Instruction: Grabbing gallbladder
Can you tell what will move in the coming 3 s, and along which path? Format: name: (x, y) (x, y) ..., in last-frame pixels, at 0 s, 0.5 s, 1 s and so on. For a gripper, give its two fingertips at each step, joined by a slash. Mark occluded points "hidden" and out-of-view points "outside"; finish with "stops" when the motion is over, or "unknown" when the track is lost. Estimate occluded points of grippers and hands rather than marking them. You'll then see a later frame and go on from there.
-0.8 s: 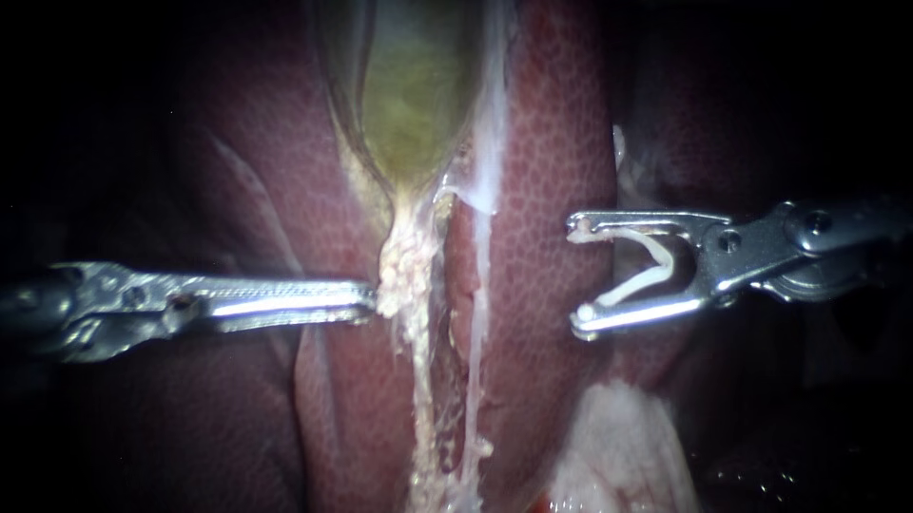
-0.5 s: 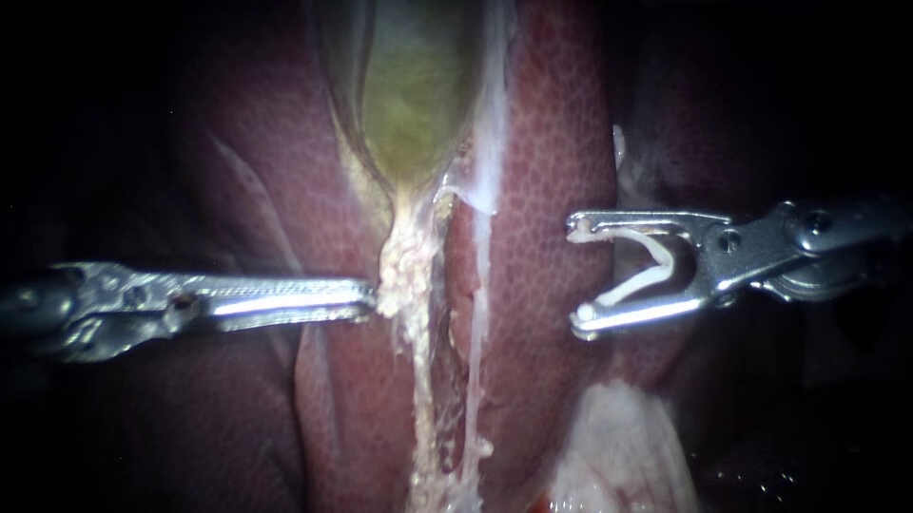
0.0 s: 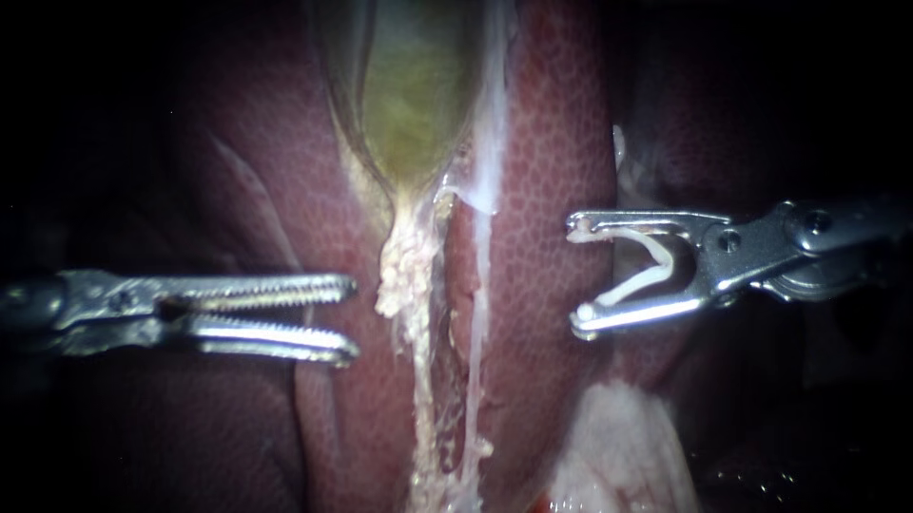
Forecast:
green gallbladder: (414, 103) (414, 103) (414, 104) (414, 105) (414, 107) (400, 101) (395, 100)
left gripper: (354, 285)/(355, 352) (368, 243)/(378, 344) (380, 237)/(390, 318) (391, 239)/(400, 289) (402, 241)/(409, 259) (324, 218)/(333, 234) (301, 212)/(310, 229)

